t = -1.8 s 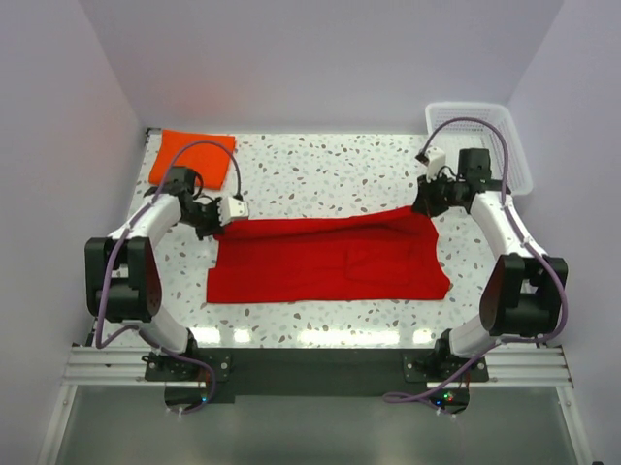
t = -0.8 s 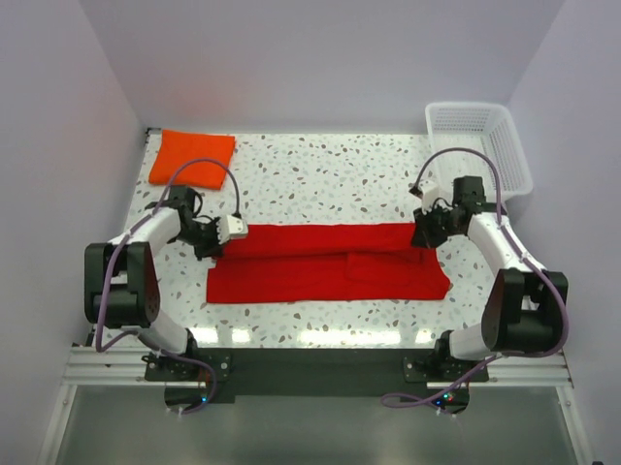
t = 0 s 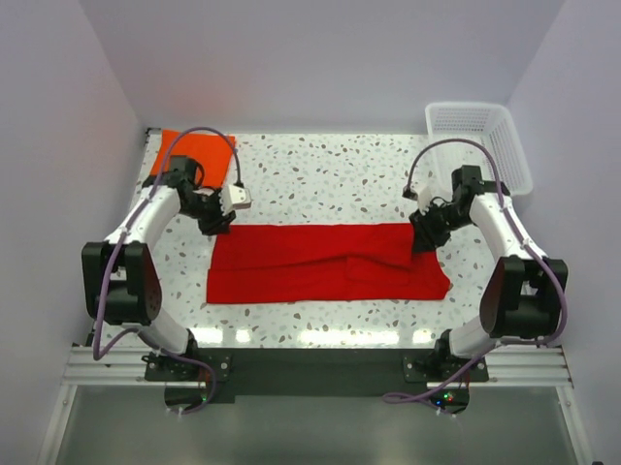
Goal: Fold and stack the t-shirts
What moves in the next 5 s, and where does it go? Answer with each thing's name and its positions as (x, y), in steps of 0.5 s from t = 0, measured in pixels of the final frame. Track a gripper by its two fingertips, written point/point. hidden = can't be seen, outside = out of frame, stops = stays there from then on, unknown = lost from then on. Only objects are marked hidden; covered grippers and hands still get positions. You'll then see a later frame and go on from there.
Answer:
robot's left gripper: (229, 224)/(231, 233) (236, 252)/(238, 258) (278, 207)/(280, 215) (364, 211)/(368, 218) (387, 223)/(390, 228) (385, 230)/(389, 236) (391, 229)/(391, 229) (388, 224)/(391, 227) (389, 228)/(391, 231) (385, 227)/(389, 230) (384, 231)/(388, 234)
robot's right gripper: (412, 251)/(416, 247) (398, 261)/(401, 259) (401, 260)/(407, 256) (413, 240)/(423, 241) stops

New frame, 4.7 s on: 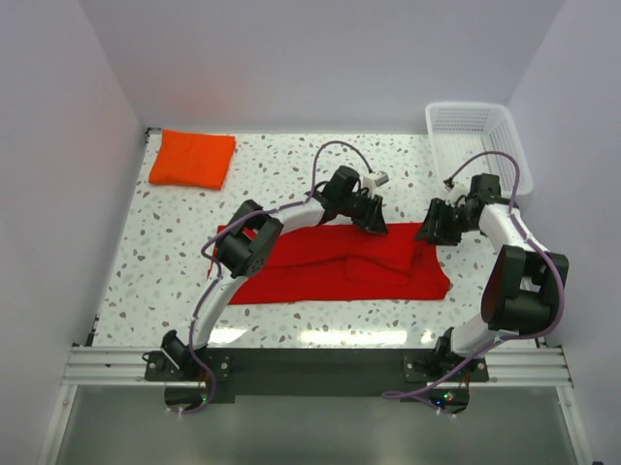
robot's left gripper: (384, 230)/(388, 232) (382, 228)/(386, 231) (376, 221)/(381, 223) (375, 220)/(379, 221) (374, 226)/(379, 228) (380, 222)/(380, 222) (376, 221)/(381, 223) (375, 223)/(380, 225) (381, 224)/(382, 225) (375, 221)/(375, 221) (368, 215)/(368, 215)

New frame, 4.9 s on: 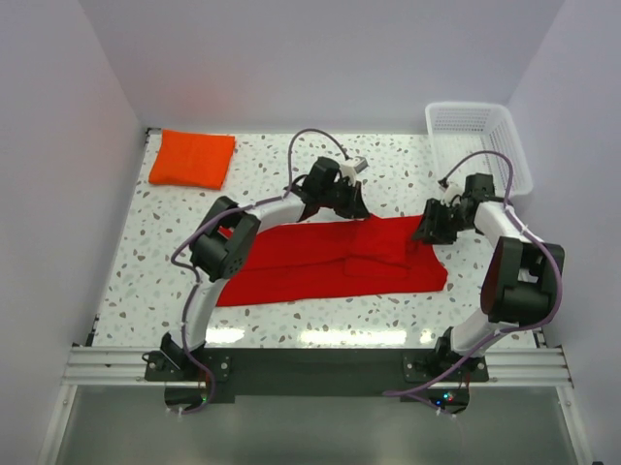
robot's left gripper: (369, 215)/(369, 215) (361, 214)/(361, 214) (360, 216)/(360, 216) (358, 216)/(358, 216) (354, 222)/(354, 222) (360, 221)/(360, 221) (360, 263)/(360, 263) (363, 286)/(363, 286) (356, 254)/(356, 254) (348, 239)/(351, 242) (319, 229)/(323, 235)
robot's right gripper: (411, 239)/(422, 242) (402, 228)/(409, 229) (403, 233)/(408, 234) (408, 215)/(408, 215) (406, 224)/(406, 224) (411, 227)/(411, 227) (415, 260)/(415, 260) (417, 272)/(417, 272) (414, 255)/(414, 255) (406, 244)/(411, 237) (400, 243)/(403, 239)

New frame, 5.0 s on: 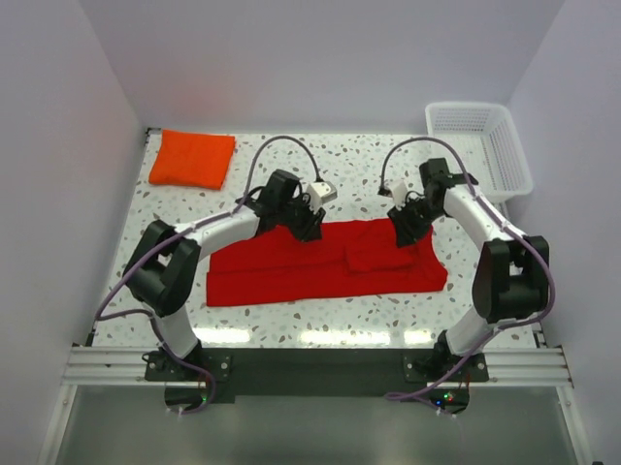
red t-shirt: (327, 261) (325, 261) (307, 244) (310, 234) (323, 258) (325, 273) (325, 273) (321, 264) (319, 260) (319, 258) (319, 242)
robot's left gripper: (317, 231)/(321, 237) (266, 248)/(268, 250) (258, 257)/(259, 259) (278, 248)/(279, 253) (290, 274)/(290, 277) (320, 243)/(322, 247) (317, 212)/(319, 213) (290, 212)/(293, 213) (296, 202)/(298, 203) (293, 219)/(295, 220) (297, 202)/(299, 202)
robot's right gripper: (398, 245)/(401, 242) (392, 259)/(395, 256) (369, 193)/(372, 189) (371, 183)/(378, 177) (385, 195)/(393, 191) (381, 202)/(386, 200) (366, 207)/(366, 207) (339, 190)/(339, 190) (340, 184)/(341, 183) (344, 217)/(344, 217) (341, 204)/(341, 204)

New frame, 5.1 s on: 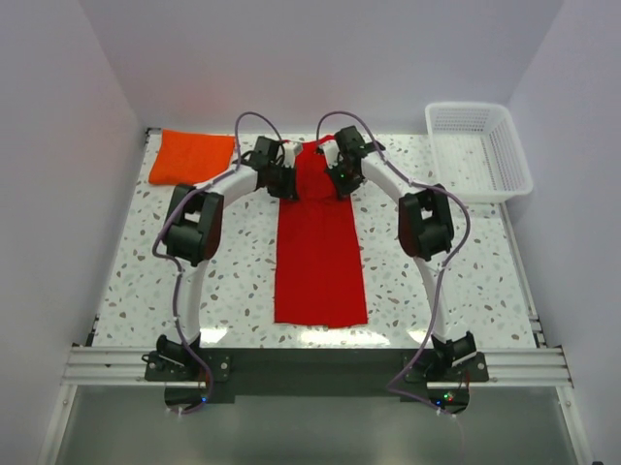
red t-shirt: (318, 235) (314, 221) (314, 221) (312, 222) (309, 223) (309, 224) (309, 224) (309, 224) (308, 224) (307, 223) (307, 206)
robot's left gripper: (295, 198)/(296, 199) (286, 185)/(287, 186) (286, 185)/(292, 188) (300, 267)/(301, 268) (290, 275)/(291, 277) (275, 211)/(288, 248) (274, 286)/(269, 309) (272, 300)/(266, 318) (273, 305)/(273, 305) (275, 297)/(275, 297) (276, 245)/(276, 245)
robot's right gripper: (341, 198)/(341, 198) (337, 184)/(338, 184) (337, 191)/(343, 186) (356, 255)/(357, 254) (347, 271)/(348, 269) (347, 236)/(359, 202) (353, 315)/(340, 289) (350, 317)/(343, 302) (343, 304)/(343, 304) (346, 291)/(346, 291) (343, 241)/(343, 241)

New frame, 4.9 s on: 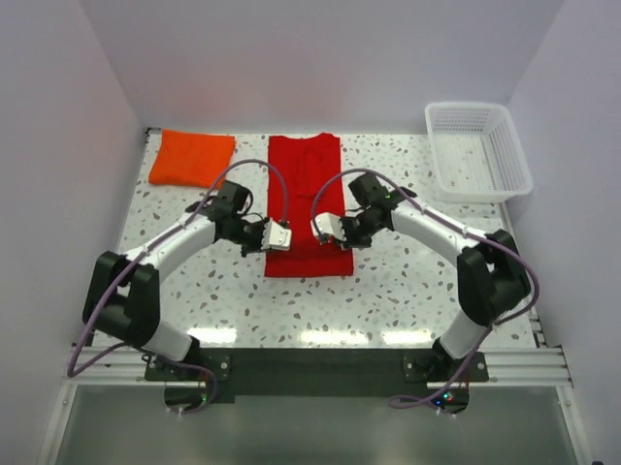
red t-shirt: (307, 207) (307, 197) (306, 193) (306, 192) (306, 192) (306, 192) (305, 190) (305, 190) (305, 203) (312, 246) (308, 243)
robot's left gripper: (275, 251)/(275, 251) (276, 210)/(276, 210) (277, 196)/(277, 196) (272, 184)/(274, 194) (267, 201)/(269, 215) (273, 231)/(272, 244) (275, 245)/(274, 247) (273, 225)/(273, 225) (274, 239)/(274, 239) (272, 258)/(272, 258) (270, 214)/(270, 215)
robot's right gripper: (343, 248)/(343, 248) (339, 208)/(339, 208) (336, 196)/(336, 196) (337, 198)/(335, 183) (341, 233)/(339, 221) (338, 251)/(337, 243) (337, 243)/(337, 243) (339, 223)/(339, 223) (347, 236)/(347, 236) (353, 255)/(353, 255) (340, 208)/(340, 208)

